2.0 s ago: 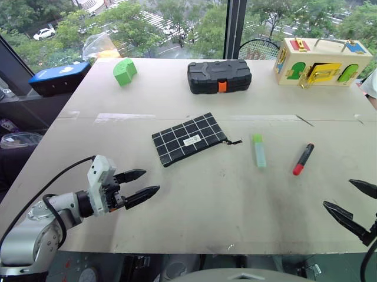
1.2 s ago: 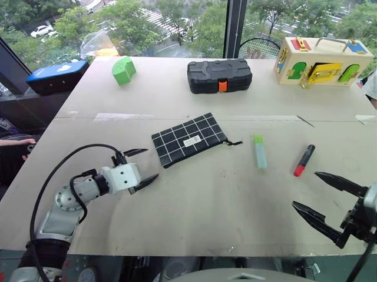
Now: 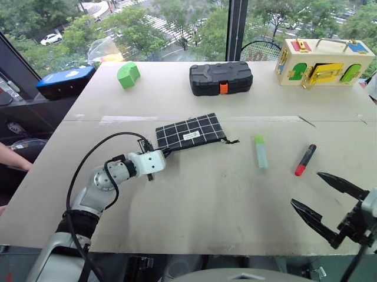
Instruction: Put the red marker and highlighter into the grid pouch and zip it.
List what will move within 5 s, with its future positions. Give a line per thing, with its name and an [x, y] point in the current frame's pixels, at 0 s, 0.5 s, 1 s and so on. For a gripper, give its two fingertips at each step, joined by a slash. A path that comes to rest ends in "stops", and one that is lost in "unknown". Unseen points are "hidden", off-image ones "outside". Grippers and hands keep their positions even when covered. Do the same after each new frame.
black grid pouch: [190, 132] [199, 136] [205, 137] [206, 134] [206, 132] [227, 136] [221, 135] [219, 134] [221, 126] [221, 120] [215, 128]
green highlighter: [260, 152] [258, 150] [257, 150] [257, 150] [254, 150] [253, 149] [252, 149] [252, 149] hidden [240, 150] hidden
black marker with red cap: [305, 160] [302, 159] [300, 158] [301, 158] [298, 157] [299, 156] [297, 155] [297, 155] [294, 154] stops
left gripper: [168, 147]/[172, 150] [170, 143]/[176, 156] [173, 138]/[178, 156] [178, 129]/[180, 144] [180, 135]/[182, 139] [198, 139]/[200, 142] [194, 140]/[195, 143] [193, 140]/[194, 143] [206, 130]/[207, 133] [217, 122]/[218, 125] [196, 131]/[197, 135]
right gripper: [316, 173]/[291, 200] [298, 168]/[275, 196] [290, 166]/[267, 195] [293, 164]/[269, 192] [290, 160]/[265, 184] [257, 147]/[240, 157] [254, 148]/[243, 153] [252, 146]/[250, 147] [233, 141]/[231, 143] [212, 136]/[210, 138] [220, 137]/[218, 139]

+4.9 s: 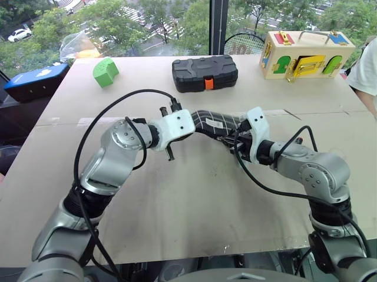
black grid pouch: [216, 126] [209, 136] [208, 142] [212, 144] [217, 146] [219, 140] [224, 137] [217, 130] [218, 138] [219, 139] [224, 141]
left gripper: [197, 126]/[198, 129] [191, 152]/[193, 156] [191, 160]/[193, 164] [195, 162]/[196, 165] [198, 163]/[199, 166] [200, 162]/[201, 165] [201, 161]/[203, 164] [202, 156]/[203, 160] [203, 154]/[204, 157] [201, 155]/[202, 159] [200, 156]/[201, 159]
right gripper: [219, 137]/[217, 139] [221, 139]/[220, 140] [222, 148]/[220, 150] [222, 154]/[220, 156] [222, 160]/[220, 163] [209, 164]/[207, 166] [204, 164]/[203, 167] [201, 162]/[200, 164] [213, 155]/[211, 157] [214, 154]/[212, 156] [235, 144]/[230, 149]

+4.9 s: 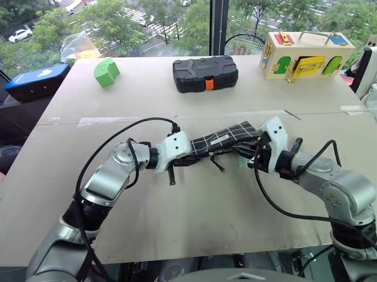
black grid pouch: [224, 140] [224, 143] [221, 142] [219, 140] [219, 139] [221, 136] [223, 134] [217, 133] [202, 126] [214, 129] [223, 133]
left gripper: [200, 156]/[201, 159] [203, 156]/[204, 159] [200, 149]/[202, 152] [198, 142]/[199, 145] [198, 136]/[199, 139] [198, 132]/[200, 135] [197, 131]/[199, 134] [191, 131]/[192, 134] [178, 130]/[179, 133] [189, 130]/[190, 133] [197, 134]/[198, 137]
right gripper: [236, 145]/[232, 147] [232, 142]/[224, 155] [230, 139]/[220, 156] [229, 136]/[216, 158] [232, 135]/[216, 161] [236, 136]/[223, 164] [227, 132]/[212, 157] [241, 135]/[224, 157] [247, 156]/[234, 162] [249, 157]/[240, 166] [252, 155]/[245, 162]

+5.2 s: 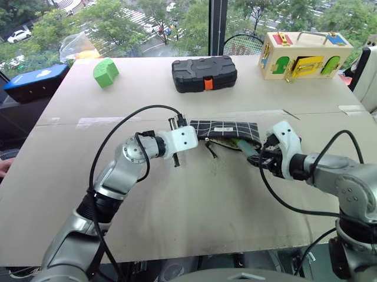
black grid pouch: [225, 134] [232, 135] [225, 140] [223, 134] [221, 133] [229, 137] [230, 137] [231, 136] [234, 132] stops
green highlighter: [246, 149] hidden [232, 143] [230, 135] [228, 135] hidden hidden hidden hidden hidden hidden
black marker with red cap: [292, 153] [293, 153] [293, 153] [292, 155] [291, 156] [250, 143] hidden hidden [237, 132] hidden hidden
left gripper: [199, 136]/[200, 139] [206, 144]/[207, 147] [199, 139]/[200, 142] [200, 129]/[202, 131] [200, 127]/[201, 130] [205, 134]/[206, 137] [208, 140]/[210, 143] [212, 141]/[214, 144] [214, 126]/[215, 129] stops
right gripper: [253, 153]/[247, 159] [242, 138]/[232, 147] [272, 125]/[252, 141] [289, 143]/[276, 153] [293, 155]/[288, 160] [253, 142]/[250, 147] [241, 138]/[238, 143] [232, 136]/[227, 144] [239, 141]/[226, 159] [227, 133]/[217, 149] [220, 130]/[219, 133]

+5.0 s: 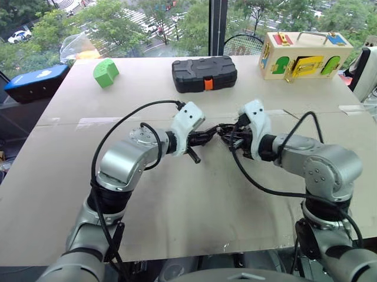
black grid pouch: [236, 132] [224, 130] [225, 130] [224, 129] [221, 125] [219, 129] [219, 129] [220, 129] [218, 124] [224, 136] [234, 157]
left gripper: [216, 127]/[217, 130] [199, 130]/[200, 133] [200, 131]/[201, 134] [201, 135]/[203, 137] [202, 136]/[203, 139] [197, 139]/[199, 142] [199, 138]/[200, 141] [200, 137]/[201, 140] [198, 138]/[199, 141] [200, 142]/[202, 149] [203, 148]/[209, 162]
right gripper: [220, 130]/[219, 133] [292, 123]/[290, 125] [243, 138]/[231, 149] [228, 137]/[220, 143] [224, 132]/[222, 135] [248, 135]/[246, 137] [238, 144]/[227, 148] [227, 136]/[224, 137] [226, 128]/[223, 130] [242, 136]/[239, 138] [268, 152]/[264, 153]

